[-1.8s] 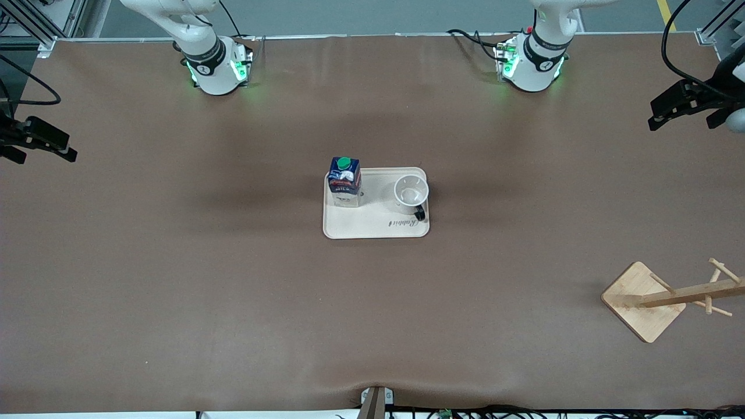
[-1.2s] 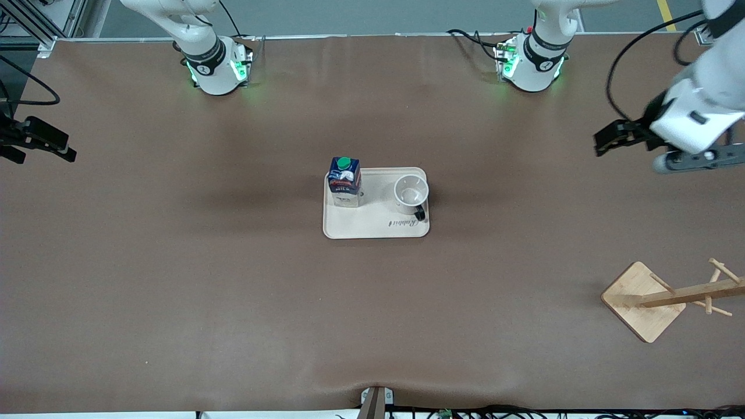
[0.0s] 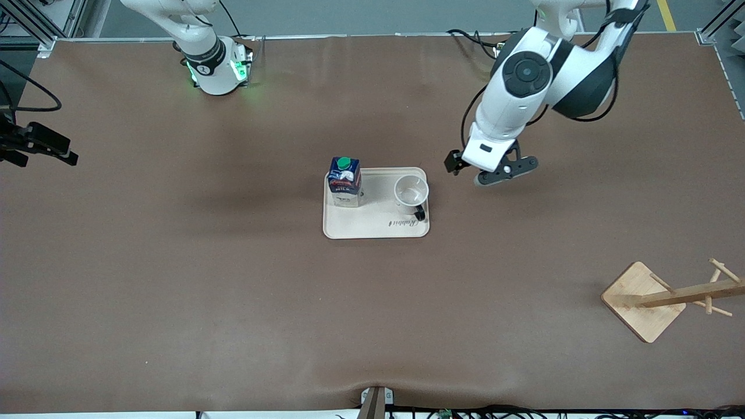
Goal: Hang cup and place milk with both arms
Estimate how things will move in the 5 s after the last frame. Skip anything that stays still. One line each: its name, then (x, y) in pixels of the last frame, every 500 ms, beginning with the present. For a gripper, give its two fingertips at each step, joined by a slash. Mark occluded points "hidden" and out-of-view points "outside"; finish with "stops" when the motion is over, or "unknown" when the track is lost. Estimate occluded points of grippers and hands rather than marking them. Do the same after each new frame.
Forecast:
white smiley mug: (411, 194) (411, 194) (411, 194) (411, 194) (413, 207) (445, 225) (515, 243) (579, 236) (640, 229) (682, 223) (695, 229)
robot's left gripper: (456, 170)/(489, 160) (433, 180)/(460, 169) (421, 184)/(444, 174) (420, 189)/(435, 181) (425, 197)/(426, 197) (455, 214)/(457, 213) (535, 236)/(537, 235) (604, 232)/(607, 232) (677, 229)/(681, 229) (709, 225)/(713, 225) (718, 234)/(721, 235)
robot's right gripper: (28, 162)/(74, 161) (30, 168)/(77, 167) (42, 176)/(86, 175) (50, 179)/(94, 177) (50, 179)/(94, 177) (66, 187)/(107, 185) (102, 189)/(142, 183) (170, 176)/(208, 173) (272, 160)/(310, 164) (313, 163)/(350, 168) (321, 163)/(357, 168)

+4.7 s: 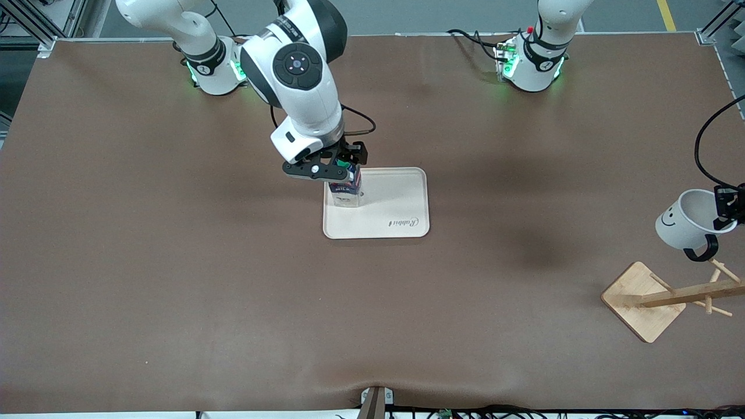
white smiley mug: (690, 222) (697, 234) (697, 259) (696, 286) (697, 273) stops
blue milk carton: (345, 183) (345, 183) (345, 183) (345, 183) (344, 190) (292, 190) (216, 206) (163, 215) (153, 212) (158, 206) (162, 201)
robot's left gripper: (717, 227)/(721, 227) (722, 238)/(725, 239) (723, 245)/(726, 246) (717, 246)/(735, 251) (706, 244)/outside (699, 224)/(744, 223) (695, 196)/(742, 191) (688, 187)/(739, 181) (675, 151)/(728, 145) (672, 136)/(725, 129) (668, 137)/(720, 130)
robot's right gripper: (317, 163)/(354, 167) (322, 164)/(358, 169) (328, 166)/(362, 169) (328, 166)/(360, 171) (332, 171)/(354, 177) (283, 169)/(303, 176) (188, 186)/(209, 193) (128, 204)/(148, 209) (134, 201)/(153, 205) (132, 197)/(151, 201) (120, 197)/(153, 203)

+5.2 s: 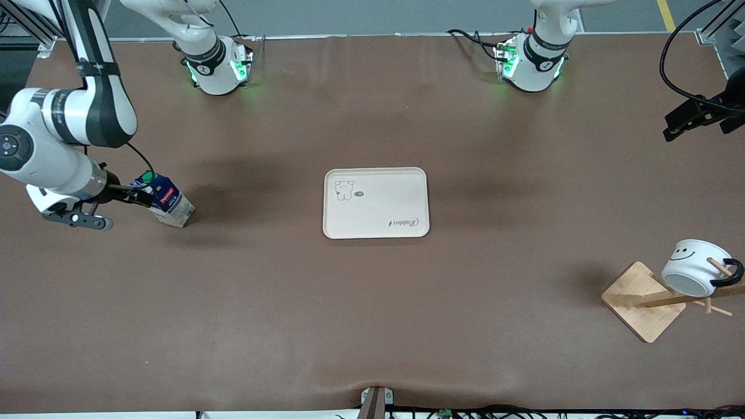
robot's right gripper: (111, 197)/(146, 204) (73, 207)/(118, 205) (32, 205)/(85, 200) (27, 174)/(77, 172) (17, 144)/(68, 142) stops

